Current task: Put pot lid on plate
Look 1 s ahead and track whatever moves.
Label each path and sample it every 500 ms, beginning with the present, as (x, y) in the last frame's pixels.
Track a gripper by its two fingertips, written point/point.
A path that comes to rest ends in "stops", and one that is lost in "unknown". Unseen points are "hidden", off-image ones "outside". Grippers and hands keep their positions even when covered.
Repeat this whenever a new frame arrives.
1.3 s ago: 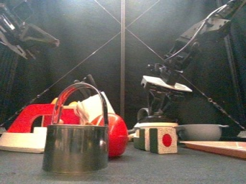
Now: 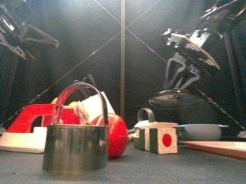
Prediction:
black pot lid: (176, 99) (230, 119) (234, 142)
right gripper: (167, 91)/(177, 91) (223, 111)/(233, 110) (224, 116)/(241, 120)

